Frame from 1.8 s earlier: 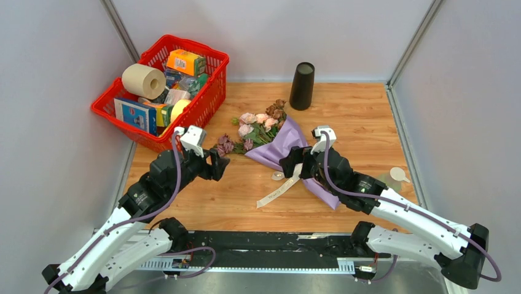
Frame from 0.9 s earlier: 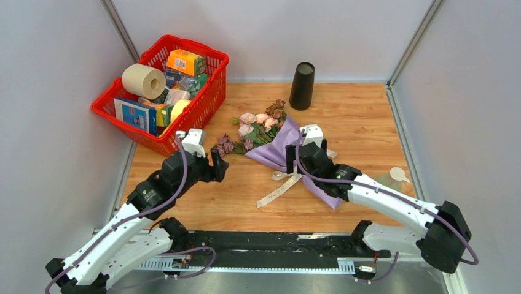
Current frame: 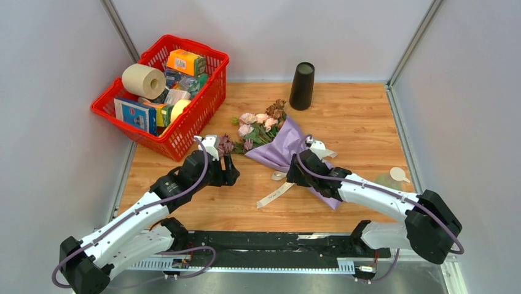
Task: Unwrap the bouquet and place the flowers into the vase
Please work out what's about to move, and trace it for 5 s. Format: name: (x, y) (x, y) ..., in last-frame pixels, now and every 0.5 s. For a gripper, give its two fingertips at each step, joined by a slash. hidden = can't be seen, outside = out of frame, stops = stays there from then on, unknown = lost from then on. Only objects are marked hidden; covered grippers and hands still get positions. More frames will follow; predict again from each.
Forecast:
robot's left gripper: (222, 172)/(238, 173) (221, 172)/(237, 173) (223, 172)/(238, 173) (231, 170)/(245, 171) (239, 166)/(254, 166) (250, 166)/(264, 164) (255, 165)/(267, 163) (262, 166)/(262, 166) (260, 165)/(260, 165) stops
robot's right gripper: (288, 175)/(301, 177) (291, 180)/(302, 184) (288, 178)/(298, 182) (289, 178)/(295, 181) (292, 170)/(292, 170) (291, 171)/(291, 171) (291, 173)/(291, 173) (296, 173)/(296, 173) (308, 163)/(309, 163) (301, 167)/(301, 167) (314, 153)/(315, 154)

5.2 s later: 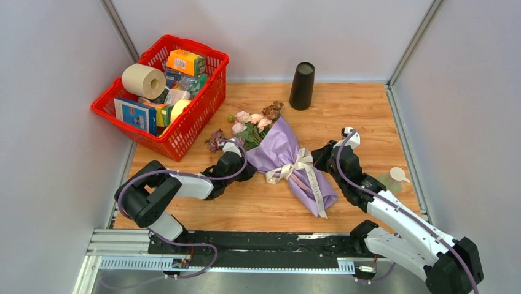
flower bouquet in purple paper: (278, 153) (278, 153) (280, 152) (294, 146) (289, 150) (278, 158) (278, 158) (275, 155) (271, 150) stops
cream ribbon: (301, 175) (300, 175) (301, 174) (313, 166) (301, 169) (284, 175) (283, 176) (288, 171) (301, 158) (315, 148) (322, 141)
robot's left gripper: (256, 168)/(256, 168) (256, 168)/(256, 168) (256, 168)/(256, 168) (253, 170)/(253, 170) (258, 168)/(267, 165) (255, 170)/(265, 166) (258, 170)/(267, 167) (260, 167)/(260, 167) stops
robot's right gripper: (313, 152)/(313, 152) (300, 158)/(311, 159) (307, 165)/(307, 165) (334, 131)/(335, 132) (304, 155)/(304, 155) (291, 162)/(292, 162) (289, 164)/(289, 164) (297, 159)/(297, 159) (325, 140)/(325, 140) (352, 122)/(352, 122) (375, 89)/(375, 89)

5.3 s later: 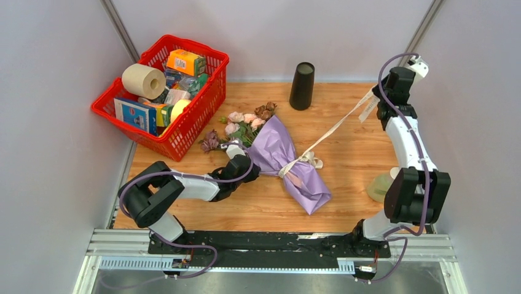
cream ribbon: (326, 137) (319, 144) stops
robot's left gripper: (259, 167)/(259, 167) (264, 164)/(267, 164) (267, 153)/(277, 153) (284, 160)/(292, 165) (291, 161)/(299, 167) (297, 169)/(297, 169) (298, 167)/(298, 167) (301, 162)/(304, 163) (297, 163)/(301, 166) (298, 164)/(298, 164) (289, 159)/(289, 159)
robot's right gripper: (381, 84)/(382, 85) (340, 116)/(351, 122) (303, 156)/(311, 161) (302, 154)/(309, 158) (305, 156)/(314, 159) (306, 156)/(314, 159) (306, 162)/(312, 164) (304, 163)/(309, 165) (304, 164)/(310, 166) (306, 165)/(311, 168) (309, 166)/(314, 169)

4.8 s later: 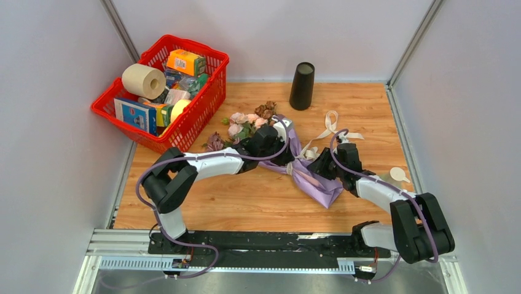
flower bouquet in purple paper: (276, 150) (272, 150) (270, 152) (269, 150) (270, 149) (270, 150) (267, 152) (266, 152) stops
cream ribbon: (320, 144) (315, 147) (312, 149) (313, 145) (311, 145) (310, 145) (310, 149) (311, 149) (309, 149) (305, 147) (305, 148)
robot's left gripper: (294, 159)/(294, 159) (283, 163)/(283, 163) (283, 163)/(283, 163) (283, 155)/(283, 155) (273, 159)/(273, 159) (270, 162)/(270, 162) (272, 167)/(272, 167) (272, 163)/(272, 163) (268, 165)/(268, 165) (255, 160)/(255, 160) (254, 166)/(255, 166)
robot's right gripper: (308, 166)/(314, 169) (306, 162)/(315, 165) (300, 155)/(312, 155) (300, 167)/(305, 167) (305, 162)/(307, 162) (308, 159)/(313, 159) (278, 170)/(289, 165) (275, 180)/(288, 173) (280, 182)/(284, 180) (287, 176)/(288, 176) (285, 178)/(292, 177)

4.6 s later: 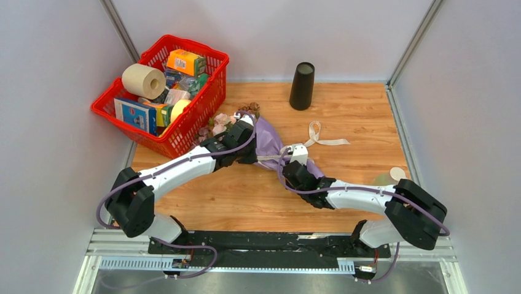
robot's left gripper: (255, 157)/(255, 157) (252, 169)/(259, 170) (274, 154)/(283, 158) (282, 162)/(289, 165) (286, 166)/(286, 166) (278, 168)/(278, 168) (282, 158)/(282, 158) (281, 159)/(281, 159) (282, 161)/(282, 161) (258, 162)/(267, 163) (248, 174)/(260, 168)
robot's right gripper: (287, 175)/(289, 175) (282, 172)/(292, 170) (304, 144)/(313, 145) (295, 146)/(304, 148) (293, 144)/(294, 145) (297, 132)/(305, 134) (298, 149)/(311, 148) (290, 150)/(301, 157) (281, 152)/(287, 161) (284, 153)/(284, 153) (280, 156)/(281, 156)

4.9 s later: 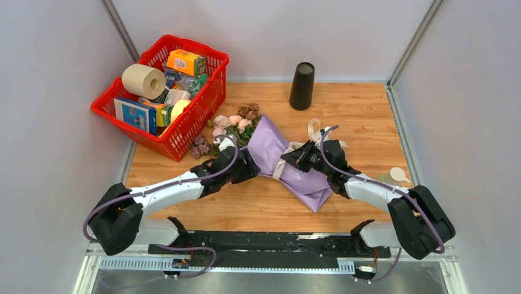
cream ribbon: (306, 148) (304, 149) (302, 150) (299, 150) (305, 146) (330, 121) (364, 92) (344, 131) (333, 147) (331, 149) (329, 150)
robot's left gripper: (247, 174)/(259, 169) (248, 174)/(258, 165) (254, 172)/(257, 169) (253, 169)/(253, 169) (250, 169)/(250, 169) (253, 168)/(253, 168) stops
robot's right gripper: (281, 156)/(282, 156) (279, 157)/(279, 157) (277, 159)/(277, 159) (295, 137)/(295, 137) (323, 103)/(323, 103) (368, 57)/(368, 57) outside/(436, 0) (384, 56)/(384, 56) (348, 113)/(357, 119) (326, 144)/(336, 153) (331, 146)/(338, 152)

